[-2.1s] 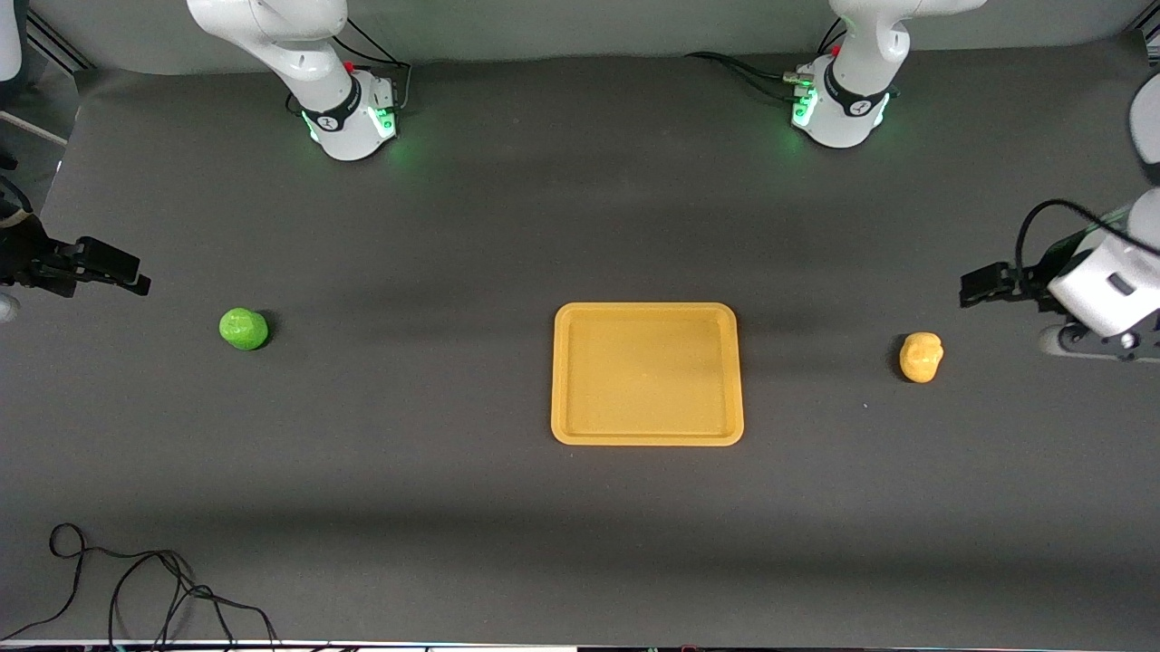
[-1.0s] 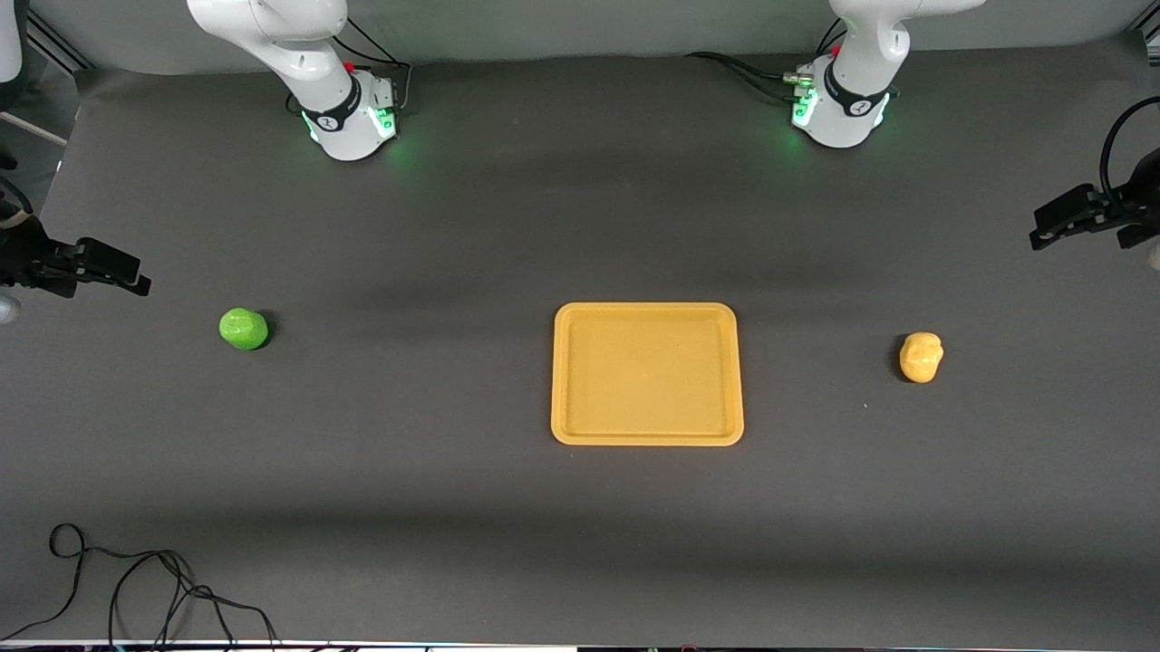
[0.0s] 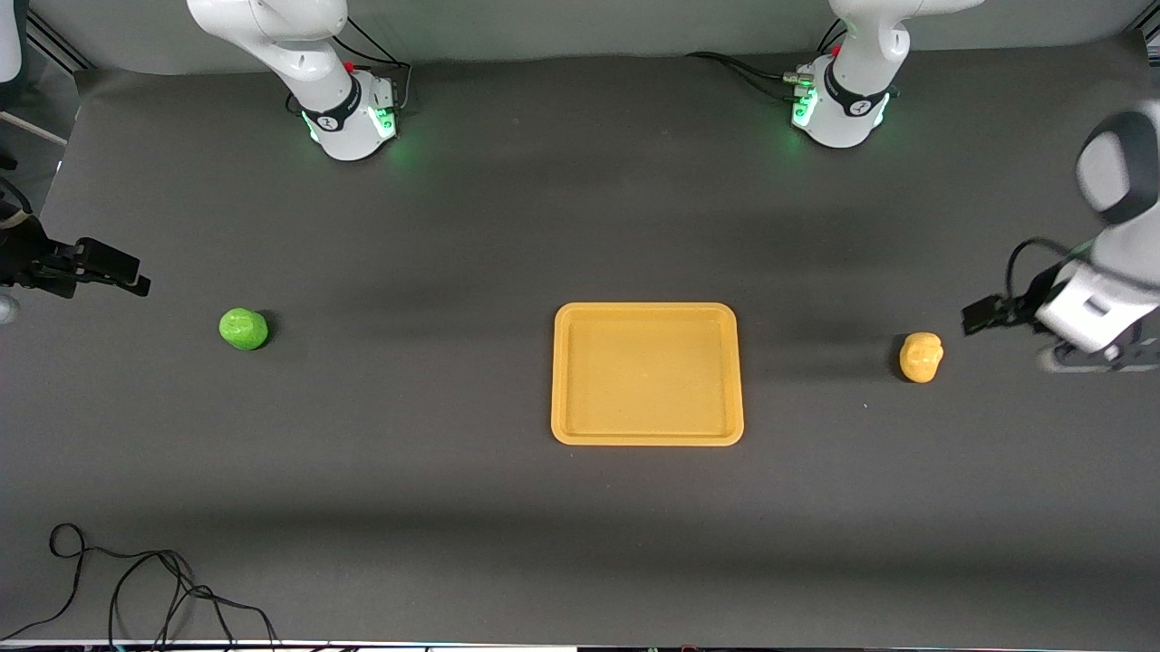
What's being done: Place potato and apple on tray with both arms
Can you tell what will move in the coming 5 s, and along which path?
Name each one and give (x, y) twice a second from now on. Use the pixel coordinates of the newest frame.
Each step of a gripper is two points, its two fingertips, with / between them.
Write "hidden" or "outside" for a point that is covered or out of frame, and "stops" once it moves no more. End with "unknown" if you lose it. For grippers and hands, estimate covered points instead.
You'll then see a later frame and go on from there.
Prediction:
yellow potato: (921, 357) (921, 357) (921, 357) (921, 357) (920, 358) (922, 361) (927, 360) (929, 356) (839, 344) hidden hidden
robot's left gripper: (971, 327)/(1035, 325) (916, 372)/(970, 371) (905, 360)/(957, 364) (901, 358)/(951, 362) (896, 358)/(938, 362) (899, 361)/(932, 364) (925, 361)/(962, 366) (936, 349)/(981, 360) (792, 336)/(837, 342) (722, 377)/(762, 379) (706, 387)/(742, 387)
robot's right gripper: (76, 290)/(144, 289) (76, 291)/(144, 289) (75, 291)/(144, 289) (75, 291)/(144, 289) (75, 291)/(144, 289) (75, 291)/(144, 289) (75, 291)/(143, 289) (75, 291)/(143, 289) (39, 287)/(106, 283) (16, 249)/(84, 243) (46, 242)/(109, 233)

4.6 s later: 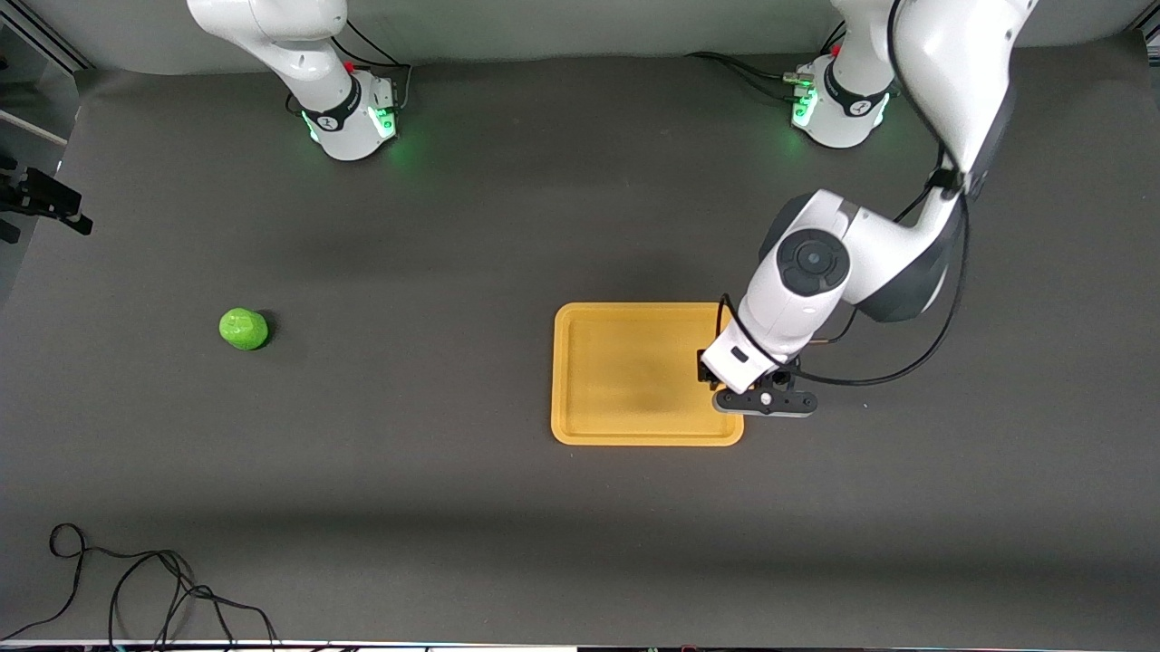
green apple: (243, 328) (243, 328) (243, 328) (243, 328) (243, 328) (242, 329) (240, 330) (210, 337) (140, 346) (174, 357) (373, 375)
robot's left gripper: (714, 385)/(752, 386) (701, 382)/(736, 381) (691, 375)/(724, 374) (684, 372)/(716, 370) (684, 372)/(717, 370) (679, 375)/(727, 372) (704, 380)/(756, 375) (804, 385)/(868, 385) (938, 328)/(1009, 323) (966, 294)/(1038, 286) (1003, 256)/(1080, 249)
robot's right gripper: (20, 238)/(87, 230) (65, 255)/(127, 245) (140, 303)/(194, 294) (179, 321)/(228, 314) (196, 324)/(243, 319) (210, 330)/(255, 323) (217, 330)/(257, 324) (210, 340)/(245, 333) (111, 350)/(154, 337) (132, 365)/(185, 349) (349, 376)/(402, 373)

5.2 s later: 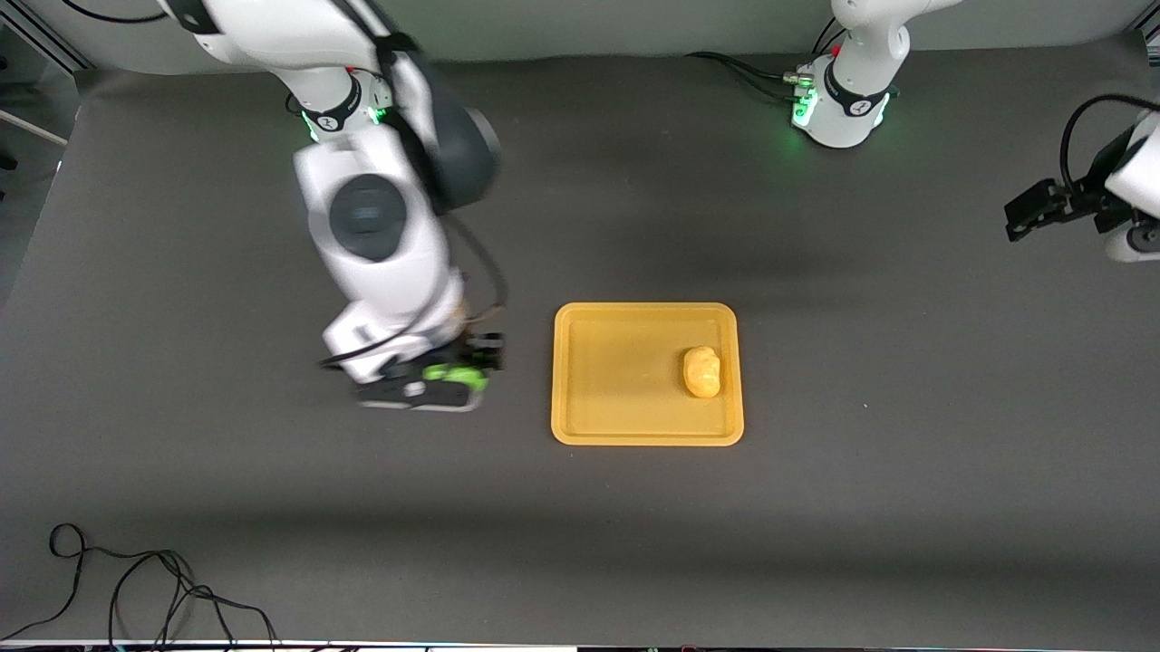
green apple: (457, 373) (600, 322) (633, 339) (633, 373) stops
robot's left gripper: (1013, 235)/(1095, 227) (1019, 226)/(1100, 218) (1027, 230)/(1108, 221) (1022, 242)/(1100, 234) (1016, 249)/(1090, 241) (1032, 251)/(1108, 242) (1035, 261)/(1112, 252) stops
robot's right gripper: (428, 368)/(478, 371) (574, 313)/(619, 319) (612, 329)/(654, 333) (613, 368)/(652, 371) (609, 374)/(646, 378) (612, 369)/(654, 372) (607, 359)/(657, 363) (546, 330)/(607, 338) (376, 317)/(447, 320) (197, 298)/(266, 297) (99, 289)/(166, 288)

